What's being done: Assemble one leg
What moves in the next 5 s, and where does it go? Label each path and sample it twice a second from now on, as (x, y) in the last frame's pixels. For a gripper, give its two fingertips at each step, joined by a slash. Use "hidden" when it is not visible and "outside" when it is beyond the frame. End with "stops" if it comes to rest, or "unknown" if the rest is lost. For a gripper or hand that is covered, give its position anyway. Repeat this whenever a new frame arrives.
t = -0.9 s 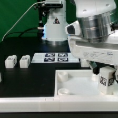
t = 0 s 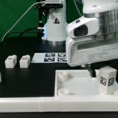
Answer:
gripper: (97, 76)/outside (96, 79)/(117, 73) (101, 76)/(113, 75) (100, 75)/(110, 77) (106, 74)/(109, 79) (104, 72)/(116, 80) (101, 73)/outside (94, 78)/outside (100, 77)/(113, 77) (103, 76)/(112, 79) (108, 75)/(111, 81)

